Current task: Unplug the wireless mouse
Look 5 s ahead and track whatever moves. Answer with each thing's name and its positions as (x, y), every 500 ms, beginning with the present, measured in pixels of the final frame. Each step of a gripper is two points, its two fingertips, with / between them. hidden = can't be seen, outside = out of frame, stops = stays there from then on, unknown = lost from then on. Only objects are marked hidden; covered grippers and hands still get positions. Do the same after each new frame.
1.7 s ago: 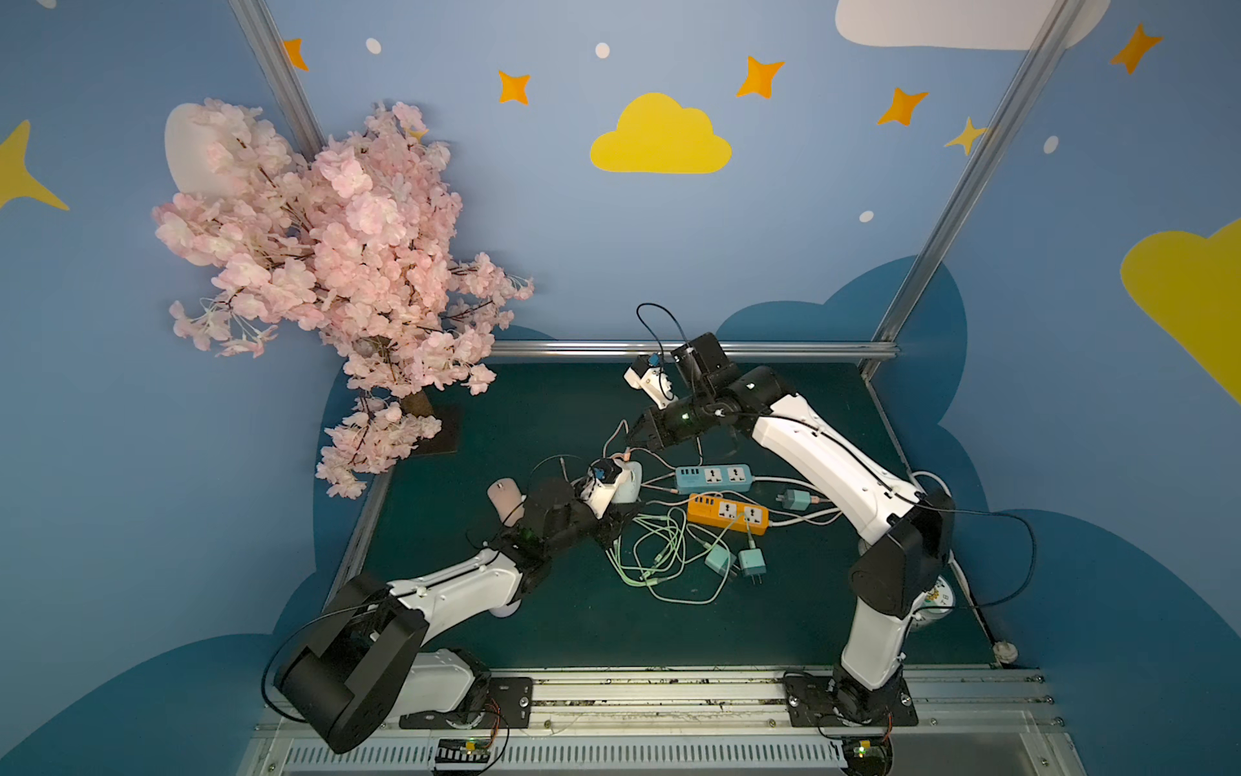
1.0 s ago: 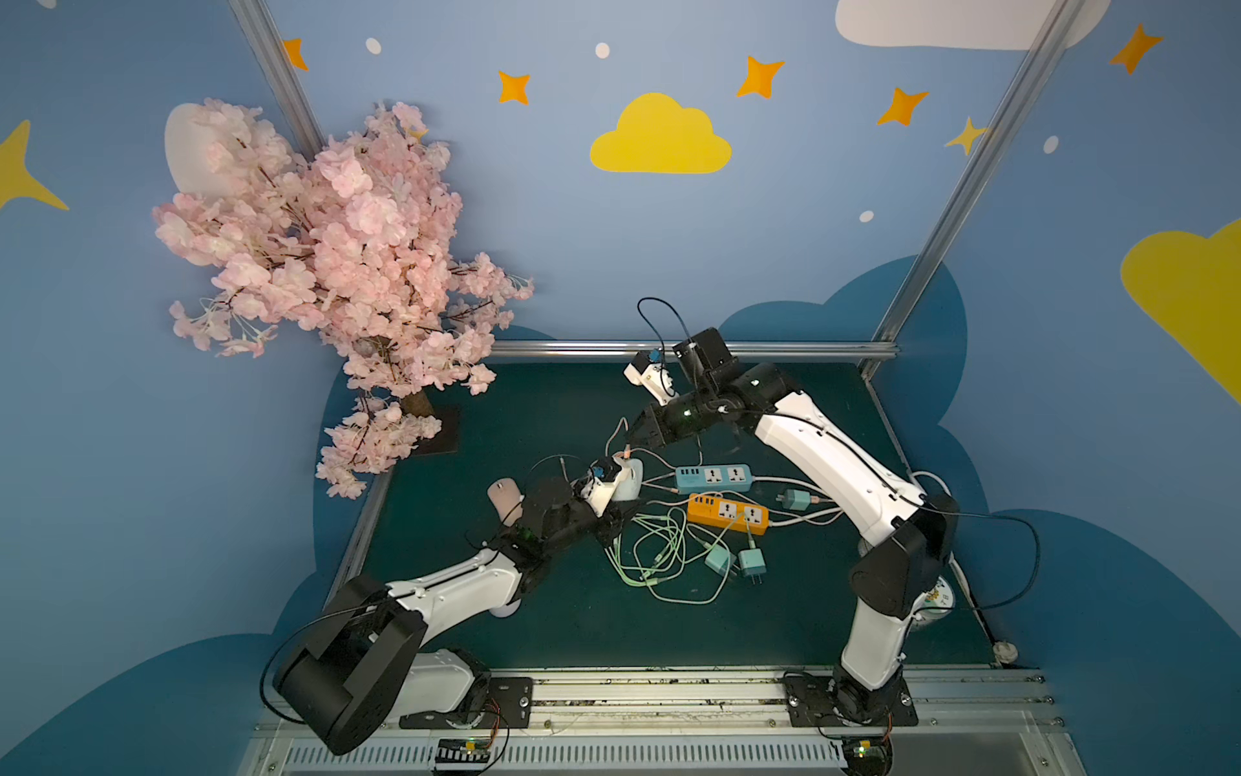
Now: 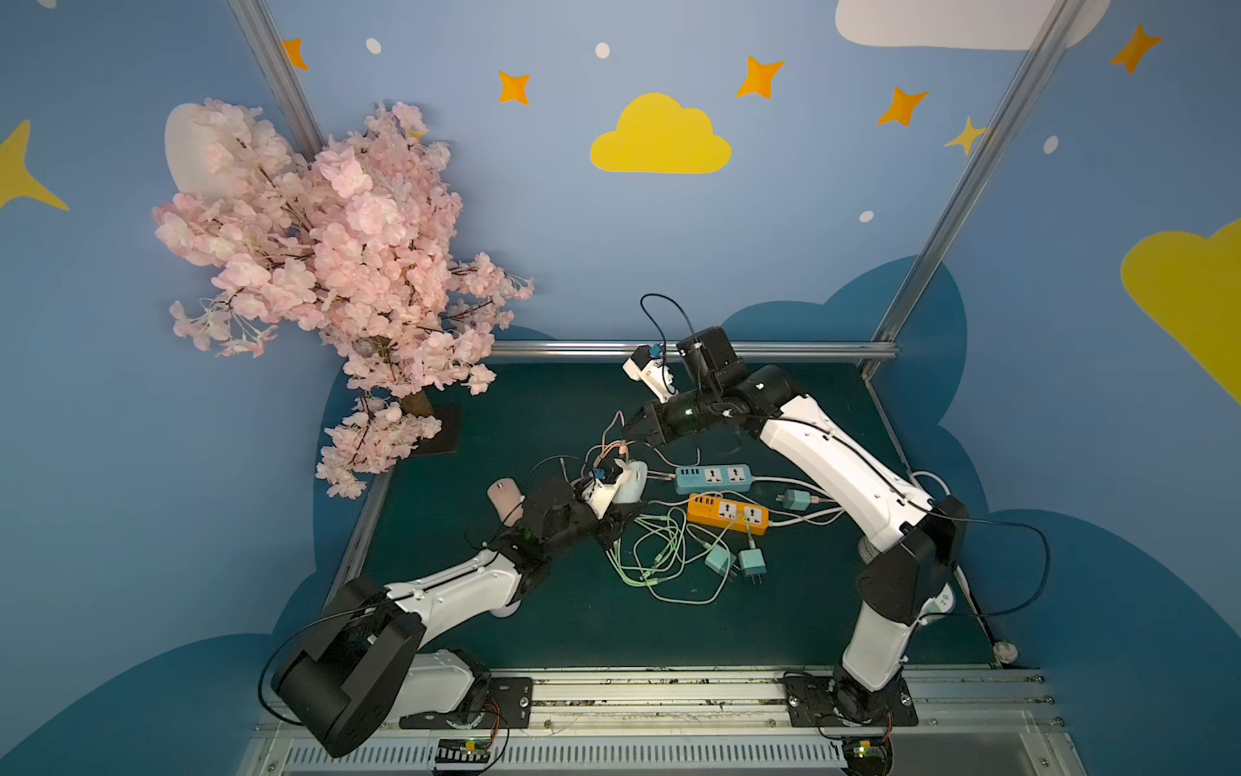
light blue wireless mouse: (630, 483) (617, 471) (598, 469) (582, 464) (572, 439) (548, 425) (536, 426) (537, 432) stops
pink multi-head charging cable: (655, 448) (655, 415) stops
left gripper: (615, 489)/(648, 504) (603, 481)/(638, 497) (586, 479)/(622, 492) (570, 474)/(607, 485) (559, 447)/(595, 454) (539, 424)/(567, 438) (533, 414)/(555, 432) (539, 413)/(558, 429) (535, 411)/(555, 427) (539, 422)/(562, 443) (570, 477)/(589, 495)
right gripper: (619, 435)/(626, 440) (636, 359)/(640, 365) (644, 391)/(650, 399) (653, 420)/(661, 432) (683, 460)/(689, 471) (698, 466)/(703, 478) (700, 459)/(706, 471) (700, 458)/(706, 470) (695, 458)/(700, 469) (687, 465)/(695, 477) (694, 474)/(702, 490)

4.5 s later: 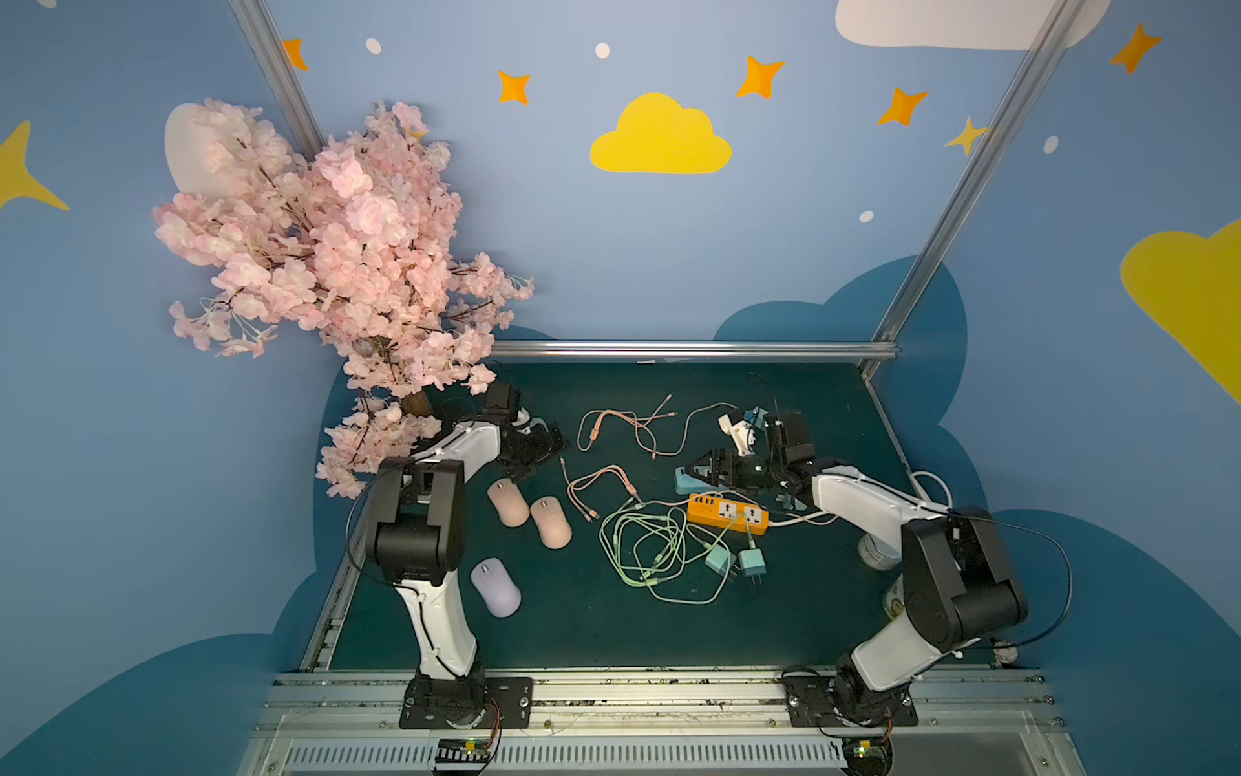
left gripper: (539, 423)/(562, 444) (572, 481)/(591, 498) (601, 536)/(616, 550) (572, 535)/(583, 554) (535, 502)/(551, 516) (479, 500)/(508, 489) (465, 491)/(502, 483) (462, 495)/(494, 487) (464, 491)/(496, 484) (494, 472)/(524, 473) (507, 482)/(532, 488)
right gripper: (686, 466)/(694, 477) (694, 475)/(702, 491) (703, 483)/(711, 504) (729, 479)/(737, 497) (785, 479)/(801, 475) (781, 476)/(797, 464) (787, 484)/(803, 475) (782, 499)/(799, 492) (789, 479)/(804, 476) (785, 484)/(800, 482) (778, 495)/(794, 491)

